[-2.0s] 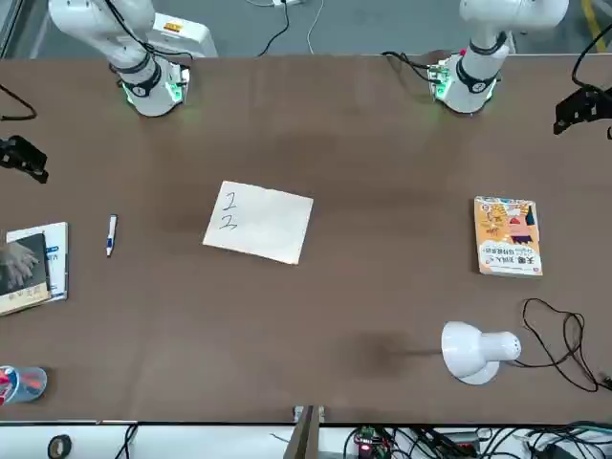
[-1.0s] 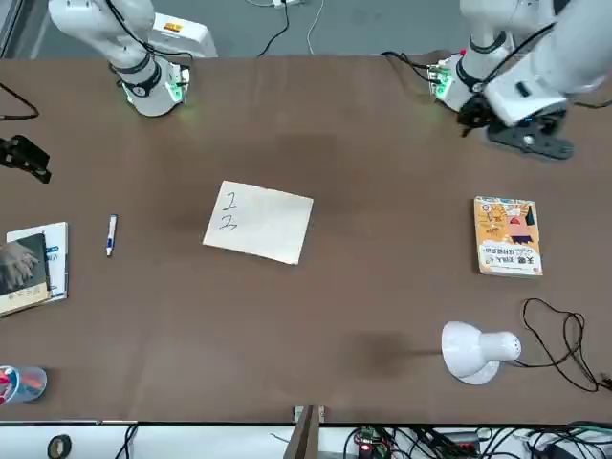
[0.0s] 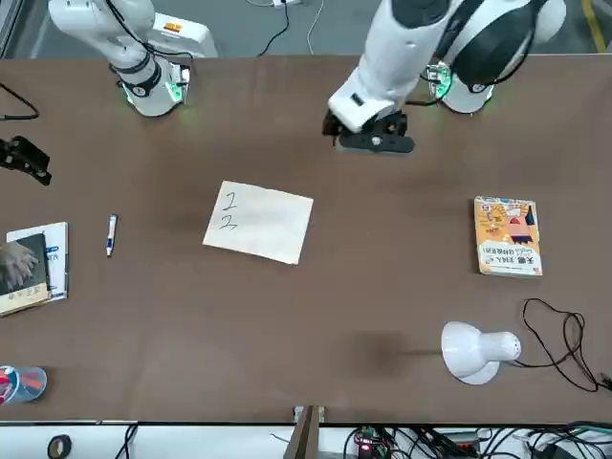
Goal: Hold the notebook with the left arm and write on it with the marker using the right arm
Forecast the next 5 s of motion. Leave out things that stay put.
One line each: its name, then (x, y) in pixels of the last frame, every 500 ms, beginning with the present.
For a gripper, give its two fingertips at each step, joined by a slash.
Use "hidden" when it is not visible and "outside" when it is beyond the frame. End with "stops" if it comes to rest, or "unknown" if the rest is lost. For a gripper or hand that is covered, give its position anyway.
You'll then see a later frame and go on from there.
left gripper: (48, 185)/(51, 176) (48, 185)/(51, 177) (49, 187)/(51, 178) (50, 187)/(52, 179) (50, 187)/(53, 179) (50, 187)/(53, 179) (53, 187)/(56, 178) (55, 186)/(58, 178) (57, 187)/(60, 179) stops
right gripper: (331, 140)/(335, 146) (293, 155)/(297, 161) (274, 171)/(278, 177) (269, 184)/(272, 191) (270, 196)/(274, 203) (274, 203)/(278, 209) (281, 212)/(284, 219) (284, 222)/(287, 229) (285, 226)/(288, 233) (285, 229)/(289, 236) (286, 232)/(290, 238)

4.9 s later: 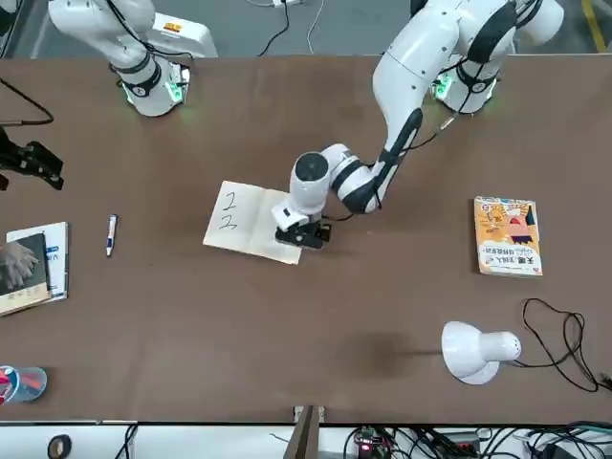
left gripper: (60, 189)/(63, 181) (61, 190)/(64, 182) (61, 191)/(64, 182) (63, 194)/(66, 185) (65, 198)/(67, 189) (47, 219)/(49, 211) (61, 227)/(63, 219) (84, 231)/(86, 222) (106, 234)/(108, 226) (108, 234)/(112, 227) (109, 233)/(117, 229)

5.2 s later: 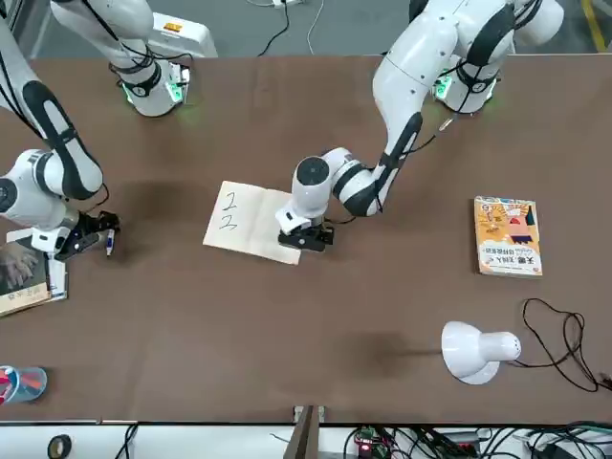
white marker with blue end: (112, 235) (112, 235) (112, 235) (112, 235) (112, 235) (112, 235) (110, 236) (109, 236) (107, 236) (112, 234) (136, 222)
left gripper: (110, 233)/(119, 229) (109, 233)/(120, 229) (109, 233)/(121, 229) (109, 233)/(121, 229) (109, 233)/(121, 229) (109, 232)/(122, 229) (107, 234)/(119, 232) (106, 236)/(115, 235) (104, 238)/(112, 237) (110, 235)/(118, 234) (139, 225)/(141, 221)

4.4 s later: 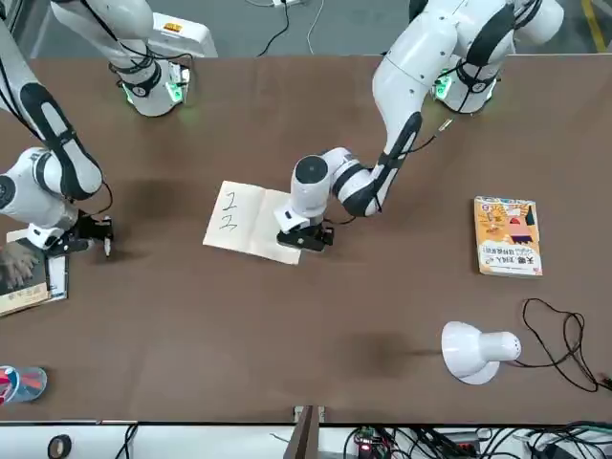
white marker with blue end: (107, 236) (132, 223) (153, 220) (187, 215) (214, 210) (229, 205) (237, 200) (242, 193) (248, 188) (247, 185) (248, 182)
left gripper: (104, 238)/(113, 237) (135, 225)/(137, 222) (156, 224)/(158, 220) (190, 218)/(191, 214) (216, 213)/(218, 209) (231, 209)/(233, 206) (238, 204)/(240, 200) (243, 198)/(245, 194) (249, 192)/(251, 189) (249, 189)/(251, 185) (250, 187)/(252, 183)

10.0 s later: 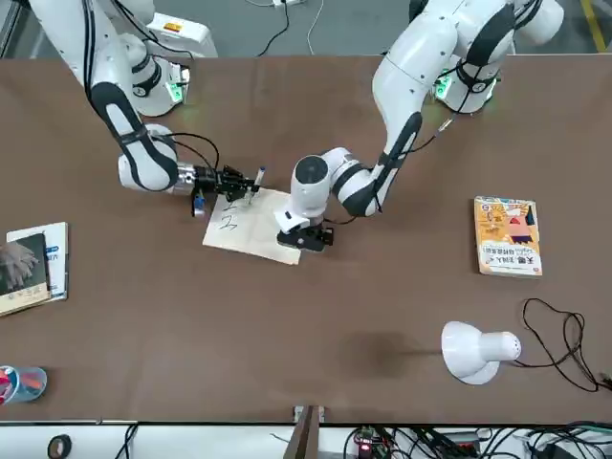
white marker with blue end: (256, 185) (254, 189) (252, 191) (250, 192) (248, 194) (250, 192) (253, 191) (257, 189) stops

